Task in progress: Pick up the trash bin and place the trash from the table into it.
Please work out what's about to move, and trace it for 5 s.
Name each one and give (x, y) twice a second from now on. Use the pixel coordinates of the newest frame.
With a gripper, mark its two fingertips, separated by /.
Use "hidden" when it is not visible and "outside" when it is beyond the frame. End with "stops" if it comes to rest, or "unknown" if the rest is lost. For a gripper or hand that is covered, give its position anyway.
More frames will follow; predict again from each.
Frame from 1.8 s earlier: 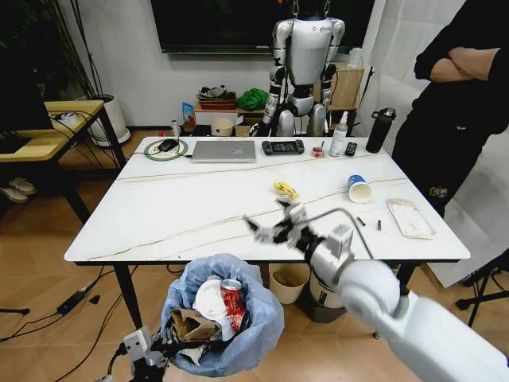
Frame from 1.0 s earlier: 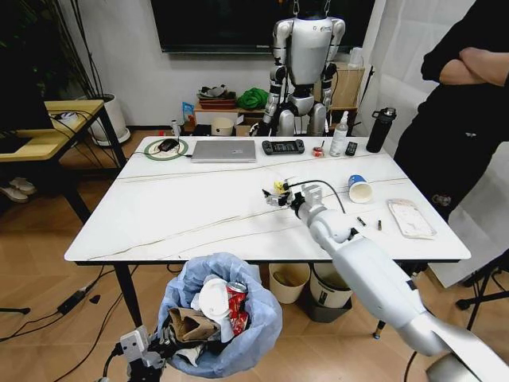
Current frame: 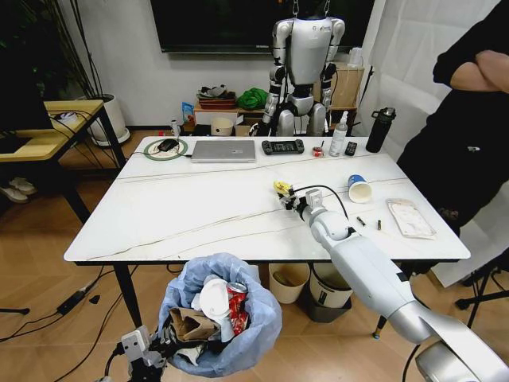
trash bin with blue liner: (220, 315) (220, 315) (218, 314) (217, 313) (218, 312) (222, 312) (226, 324) stops
yellow snack wrapper: (284, 189) (285, 189) (236, 220) (201, 255) (219, 308) (228, 314) (231, 330) stops
flat white plastic package: (410, 218) (410, 218) (410, 218) (410, 218) (410, 218) (410, 218) (410, 218) (410, 218) (410, 218) (405, 219) (385, 218)
small black battery: (379, 225) (379, 225) (379, 225) (379, 225) (379, 225) (379, 225) hidden (379, 225) (379, 225) (374, 225) (353, 225)
small black battery: (361, 221) (361, 221) (361, 221) (361, 221) (361, 221) (361, 221) (361, 221) (361, 221) (361, 221) (356, 221) (335, 221)
blue and white paper cup: (359, 189) (359, 189) (359, 189) (359, 189) (359, 189) (359, 189) (359, 189) (359, 189) (359, 189) (354, 189) (335, 189)
robot's left gripper: (171, 314)/(171, 314) (170, 315)/(170, 315) (169, 314)/(169, 314) (168, 313)/(168, 313) (169, 311)/(169, 311) (172, 312)/(172, 312) (178, 319)/(178, 319) (183, 318)/(183, 318) stops
robot's right gripper: (291, 191)/(280, 195) (287, 193)/(287, 193) (268, 172)/(268, 172) (208, 263)/(208, 263) (217, 279)/(213, 287) (267, 209)/(246, 224) (360, 210)/(332, 217) (386, 239)/(356, 239) (381, 253)/(353, 252) (374, 257)/(346, 257) (374, 258)/(347, 257)

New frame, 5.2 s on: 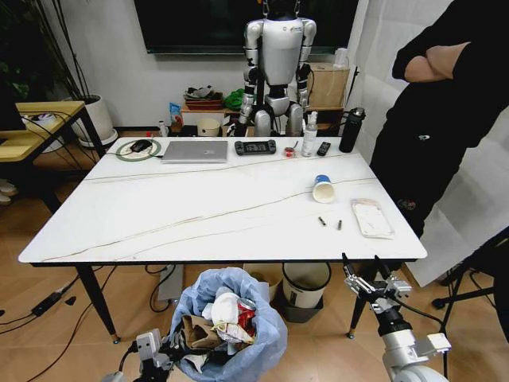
yellow snack wrapper: (233, 333) (232, 332) (231, 331) (231, 328) (231, 326) (231, 325) (230, 324) (232, 325) (234, 327) (235, 325) (235, 322)
flat white plastic package: (372, 218) (363, 219) (357, 219) (356, 218) (356, 218) (356, 217) (356, 215) (345, 206) (327, 192) (270, 258) (236, 282)
small black battery: (340, 225) (331, 225) (325, 225) stops
small black battery: (322, 221) (313, 221) (307, 221) stops
blue and white paper cup: (323, 189) (315, 189) (310, 189) stops
robot's right gripper: (374, 258)/(346, 257) (376, 252)/(349, 252) (385, 224)/(358, 230) (378, 214)/(353, 222) (374, 219)/(349, 228) (372, 221)/(355, 226) (366, 223)/(362, 224) (366, 219)/(366, 219) (337, 202)/(337, 202) (286, 266)/(286, 266) (253, 289)/(253, 289)

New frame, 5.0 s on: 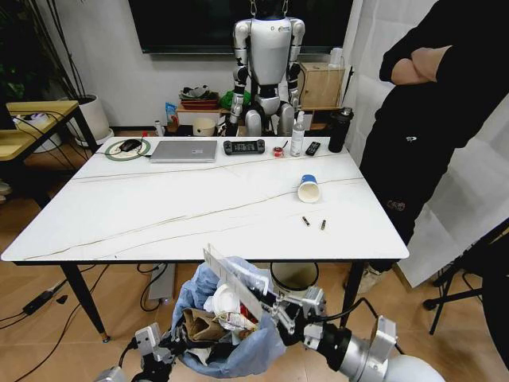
trash bin with blue liner: (231, 318) (231, 321) (231, 321) (230, 320) (229, 322) (228, 327) (220, 326) (219, 325) stops
flat white plastic package: (236, 282) (235, 300) (230, 308) (224, 312) (219, 318) (216, 326) (209, 326) (208, 325) stops
robot's left gripper: (185, 315)/(185, 315) (186, 320)/(186, 320) (184, 320)/(184, 320) (184, 317)/(184, 317) (183, 318)/(184, 318) (182, 327)/(182, 327) (172, 330)/(172, 330) (171, 327)/(171, 327) stops
robot's right gripper: (253, 289)/(253, 289) (247, 305)/(247, 305) (247, 321)/(247, 321) (248, 316)/(242, 326) (260, 308)/(241, 338) (278, 266)/(254, 294) (322, 206)/(295, 212) (336, 222)/(309, 224) (332, 224)/(311, 226) (326, 227)/(319, 228) (323, 229)/(323, 229)

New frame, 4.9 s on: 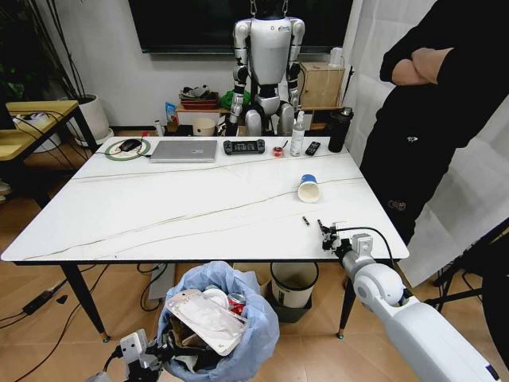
small black battery: (321, 224) (317, 221) (314, 219) (305, 215) (294, 213) (269, 229) (234, 257) (213, 275) hidden hidden hidden
robot's right gripper: (323, 229)/(323, 229) (321, 226)/(321, 226) (316, 224)/(316, 224) (307, 222)/(307, 222) (303, 222)/(303, 222) (267, 223)/(267, 223) (214, 284)/(214, 284) (226, 274)/(218, 283) (282, 207)/(259, 216) (311, 216)/(288, 223) (312, 220)/(296, 224)

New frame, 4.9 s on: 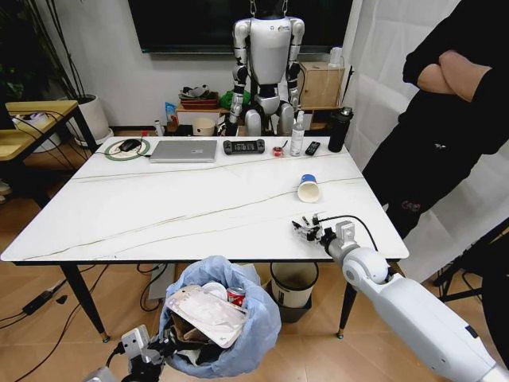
small black battery: (305, 220) (304, 221) (292, 215) (256, 232) (227, 275) hidden hidden hidden hidden hidden hidden
blue and white paper cup: (309, 189) (309, 189) (309, 189) (309, 189) (309, 189) (309, 189) (309, 189) (309, 189) (310, 189) (311, 189) (275, 211)
robot's right gripper: (313, 219)/(295, 224) (306, 224)/(301, 225) (303, 226)/(302, 226) (243, 228)/(243, 229) (234, 274)/(230, 279) (256, 213)/(235, 225) (323, 187)/(297, 192) (328, 190)/(305, 193) (325, 187)/(309, 189) (321, 188)/(318, 189) (316, 179)/(316, 179)

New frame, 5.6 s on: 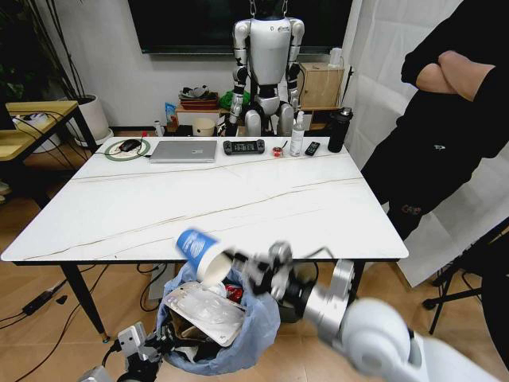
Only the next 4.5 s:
trash bin with blue liner: (218, 314) (219, 314) (221, 314) (223, 316) (225, 319) (223, 323) (216, 327) (218, 327) (217, 331) (215, 333)
flat white plastic package: (204, 314) (205, 314) (207, 314) (210, 317) (213, 320) (213, 325) (209, 331) (210, 330) (209, 335) (206, 336)
blue and white paper cup: (204, 255) (208, 279) (212, 286) (217, 288) (222, 290) (225, 297) (222, 305) (223, 304) (221, 309) (216, 310)
robot's left gripper: (170, 315)/(170, 315) (170, 315)/(170, 315) (172, 314)/(172, 314) (174, 314)/(174, 314) (177, 313)/(177, 313) (181, 313)/(182, 312) (174, 315)/(174, 315) (177, 316)/(177, 316) (176, 323)/(176, 323) (173, 329)/(173, 329)
robot's right gripper: (230, 245)/(230, 245) (228, 275)/(227, 275) (250, 267)/(236, 280) (293, 245)/(266, 263) (366, 215)/(334, 221) (431, 249)/(394, 246) (443, 272)/(405, 265) stops

